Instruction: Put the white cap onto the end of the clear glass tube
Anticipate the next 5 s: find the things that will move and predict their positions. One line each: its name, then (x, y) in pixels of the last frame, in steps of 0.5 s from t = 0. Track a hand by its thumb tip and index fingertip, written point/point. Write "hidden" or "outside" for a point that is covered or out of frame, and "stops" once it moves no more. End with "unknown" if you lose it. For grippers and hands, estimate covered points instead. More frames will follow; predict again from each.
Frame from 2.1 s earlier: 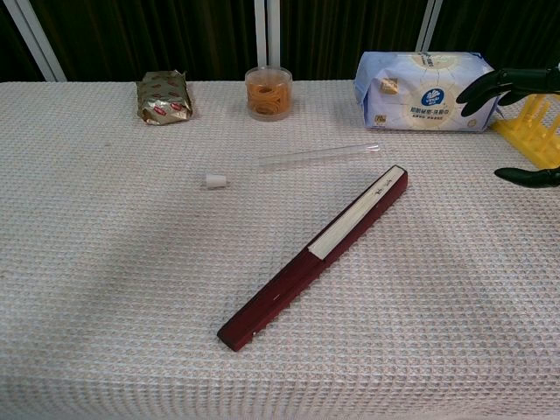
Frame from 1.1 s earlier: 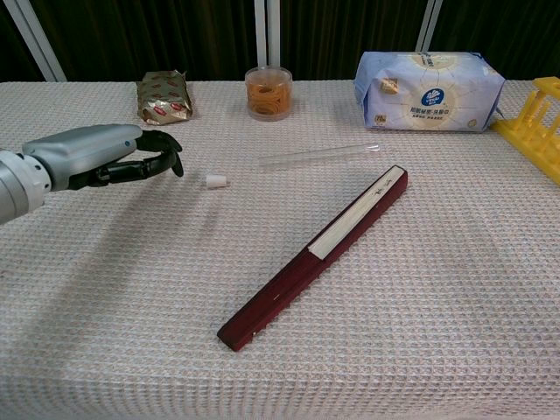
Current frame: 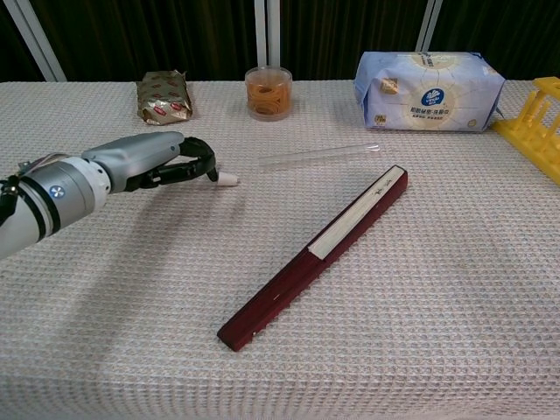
white cap: (227, 179) (232, 175) (235, 176) (235, 176) (235, 176) (235, 176) (235, 175) (228, 167) (193, 141) (159, 131) (151, 133)
left robot hand: (211, 163)/(214, 180) (222, 151)/(225, 168) (236, 152)/(235, 168) (233, 129)/(235, 143) (229, 170)/(242, 155) (236, 176)/(245, 163) (236, 177)/(241, 165) (227, 168)/(234, 159) (192, 143)/(200, 132) (157, 135)/(167, 121) (149, 136)/(159, 123)
right robot hand: outside outside outside outside outside outside outside outside (512, 142)/(476, 89) (364, 152)/(337, 123) (327, 163)/(312, 147)

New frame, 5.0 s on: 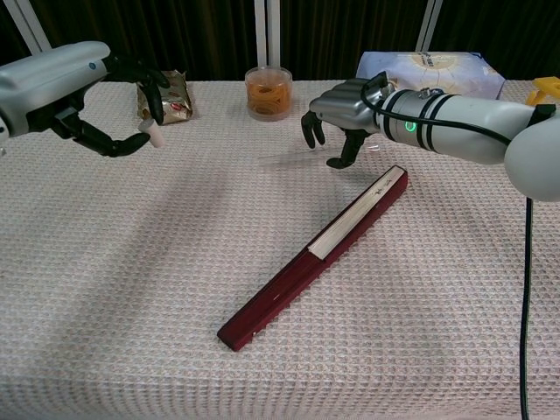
white cap: (151, 133) (149, 135) (145, 134) (143, 131) (145, 106) (167, 26) (186, 15) (188, 12) (190, 11) (192, 15) (200, 50)
clear glass tube: (319, 157) (319, 157) (318, 156) (315, 155) (309, 141) (294, 103) (269, 85) (258, 82) (250, 80) (251, 81) (268, 100)
left robot hand: (149, 136)/(159, 123) (146, 138)/(157, 125) (143, 137)/(153, 124) (140, 134)/(150, 121) (141, 108)/(151, 94) (160, 27)/(170, 10) (180, 14)/(187, 0) (183, 11)/(189, 0) (186, 10)/(191, 0) (188, 11)/(191, 0) (181, 21)/(185, 0)
right robot hand: (327, 163)/(312, 147) (317, 161)/(306, 147) (307, 162)/(300, 152) (304, 163)/(298, 151) (300, 147)/(295, 135) (288, 107)/(285, 93) (267, 88)/(264, 74) (256, 84)/(254, 70) (248, 81)/(247, 67) (247, 79)/(246, 68) (262, 102)/(258, 87)

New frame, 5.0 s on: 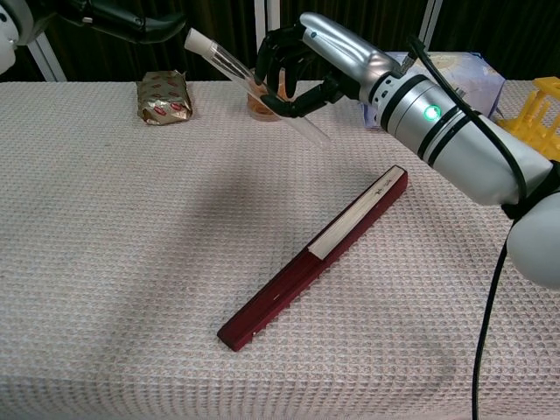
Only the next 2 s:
white cap: (200, 44) (201, 138) (202, 186) (204, 193) (204, 193)
clear glass tube: (268, 96) (274, 146) (271, 174) stops
left robot hand: (185, 18)/(188, 0) (133, 55)/(136, 4) (120, 62)/(126, 3) (113, 60)/(120, 0) outside
right robot hand: (262, 98)/(258, 83) (263, 151)/(257, 139) (260, 182)/(253, 170) (264, 171)/(250, 162) (401, 72)/(388, 59)

